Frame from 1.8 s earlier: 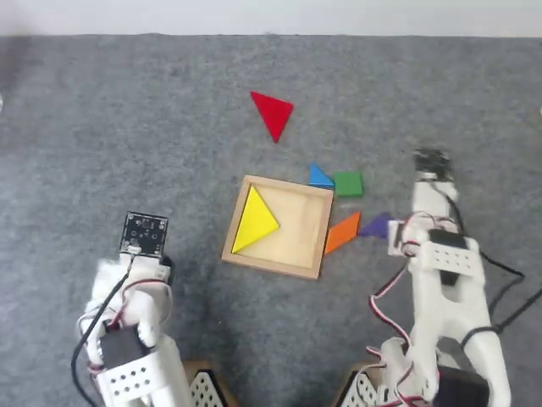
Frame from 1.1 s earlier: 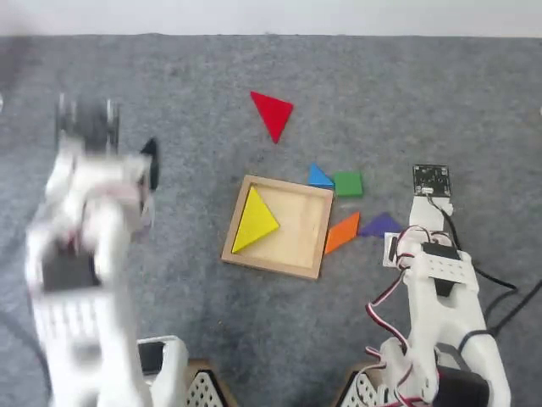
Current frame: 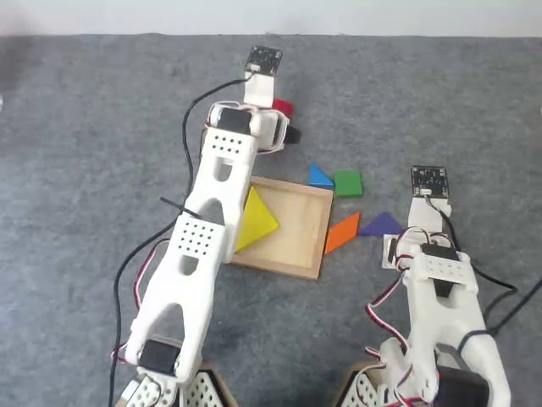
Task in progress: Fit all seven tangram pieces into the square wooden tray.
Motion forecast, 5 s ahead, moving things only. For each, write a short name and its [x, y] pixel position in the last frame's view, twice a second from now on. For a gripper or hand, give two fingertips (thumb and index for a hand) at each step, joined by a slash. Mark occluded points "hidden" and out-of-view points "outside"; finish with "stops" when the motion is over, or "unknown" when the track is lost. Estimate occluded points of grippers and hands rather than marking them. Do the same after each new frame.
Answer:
red triangle: [273, 114] [259, 108] [259, 108] [268, 109] [273, 109] [273, 109] [273, 109] [258, 121] [245, 141] [245, 175] [300, 165]
square wooden tray: [278, 227] [278, 227] [278, 227] [278, 227] [278, 227] [278, 227] [278, 227] [278, 227] [279, 232] [282, 254] [282, 254]
yellow triangle: [254, 221] [254, 221] [254, 221] [254, 221] [254, 221] [254, 221] [254, 221] [254, 221] [254, 229] [256, 258] [256, 258]
left gripper: [254, 129]/[296, 136] [212, 129]/[232, 131] [202, 117]/[217, 117] [220, 128]/[235, 136] [164, 100]/[180, 102] [108, 78]/[124, 71] [112, 80]/[127, 73] [111, 83]/[126, 77] [110, 84]/[125, 78] [108, 83]/[123, 77] [106, 80]/[121, 74]
human hand: outside outside outside outside outside [236, 137]/[246, 95] [227, 148]/[244, 114] [240, 158]/[248, 121] [227, 169]/[227, 143] [235, 184]/[231, 156] [300, 169]/[291, 133]

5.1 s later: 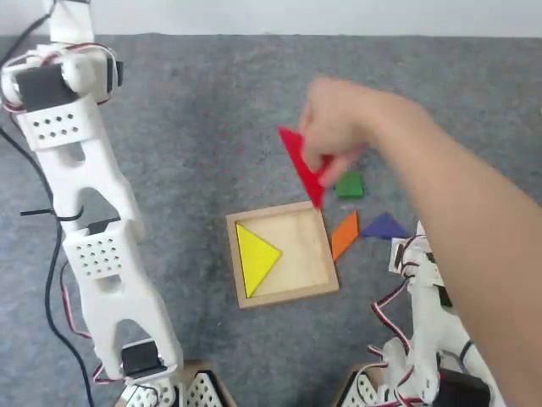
red triangle: [311, 163] [368, 270] [373, 272] [377, 273] [377, 275] [376, 278] [375, 281] [375, 281] [375, 281] [375, 278] [379, 276]
left gripper: [105, 80]/[120, 73] [100, 81]/[115, 74] [82, 137]/[97, 129] [65, 194]/[80, 184] [83, 224]/[97, 215] [110, 247]/[122, 239] [137, 270]/[148, 264] stops
right gripper: [412, 255]/[423, 257] [412, 255]/[423, 257] [412, 255]/[423, 257] [412, 255]/[423, 257] [410, 256]/[423, 255] [408, 257]/[423, 254] [406, 258]/[423, 252] [371, 278]/[395, 259] [371, 288]/[401, 266] [366, 282]/[400, 265] [368, 276]/[397, 263]
human hand: [313, 166]/[303, 129] [377, 163]/[362, 124] outside outside outside outside outside outside outside outside outside

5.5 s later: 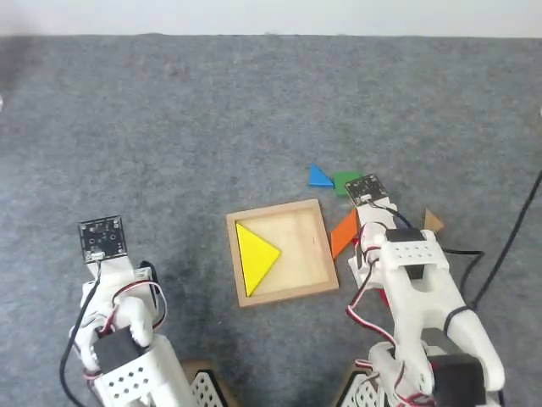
red triangle: [382, 273] [378, 276] [357, 219] [316, 215] [274, 210] [280, 219] [282, 223] [283, 223] [287, 225] [287, 226] [279, 226]
right gripper: [369, 271]/[395, 260] [365, 274]/[390, 262] [349, 227]/[375, 219] [310, 217]/[334, 221] [271, 208]/[292, 223] [276, 216]/[297, 234] [274, 225]/[298, 241] [285, 231]/[308, 240] [308, 237]/[327, 235] [317, 237]/[333, 229] [305, 229]/[318, 221]

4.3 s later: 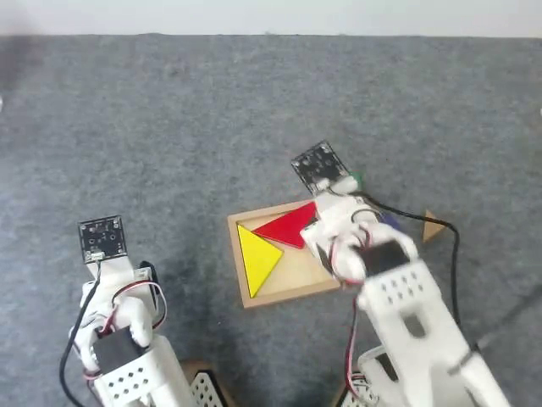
red triangle: [290, 226] [282, 226] [276, 225] stops
orange parallelogram: [345, 234] [345, 234] [345, 234] [345, 234] [345, 234] [345, 234] [345, 234] [345, 234] [346, 234] [351, 234] [359, 227]
right gripper: [322, 241]/[339, 231] [310, 232]/[324, 224] [309, 221]/[322, 214] [351, 215]/[368, 210] [364, 218]/[387, 217] [342, 223]/[370, 229] [329, 226]/[360, 236] [332, 225]/[359, 235] [339, 224]/[359, 233] [343, 223]/[363, 232] [350, 216]/[371, 217]

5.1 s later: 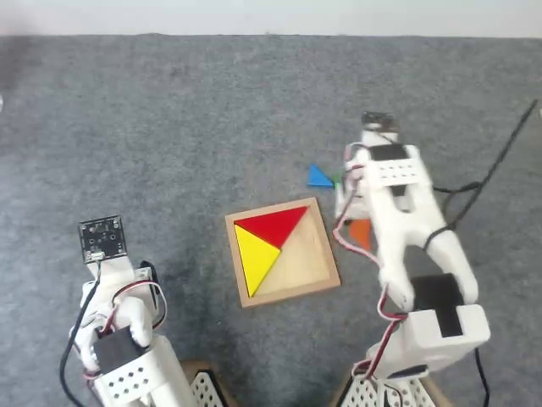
orange parallelogram: [361, 226] [306, 243] [325, 237] [344, 231] [356, 227] [356, 228] [357, 229] [357, 229] [355, 230] [357, 231] [340, 237]
right gripper: [351, 214]/[373, 214] [294, 234]/[315, 230] [313, 228]/[335, 224] [333, 222]/[355, 217] [345, 219]/[368, 215] [345, 223]/[370, 219] [345, 227]/[372, 222] [345, 229]/[372, 225] [344, 229]/[369, 227] [346, 229]/[368, 230] [329, 231]/[351, 237]

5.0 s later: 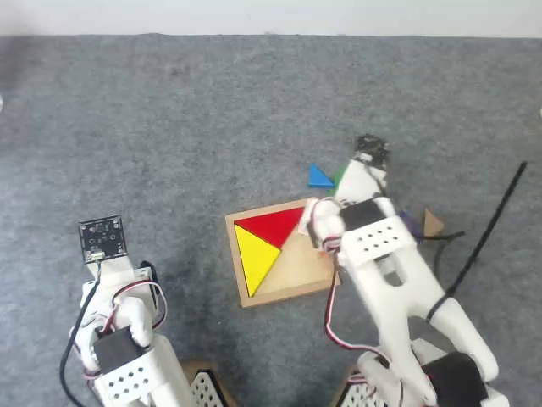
orange parallelogram: [340, 237] [307, 243] [306, 242] [305, 242] [303, 237] stops
right gripper: [329, 231]/[351, 237] [297, 238]/[318, 243] [296, 234]/[318, 240] [292, 228]/[318, 234] [285, 226]/[315, 231] [298, 213]/[323, 220] [303, 207]/[327, 213] [390, 228]/[411, 226] [397, 232]/[418, 226] [396, 232]/[416, 221] [421, 231]/[443, 219]

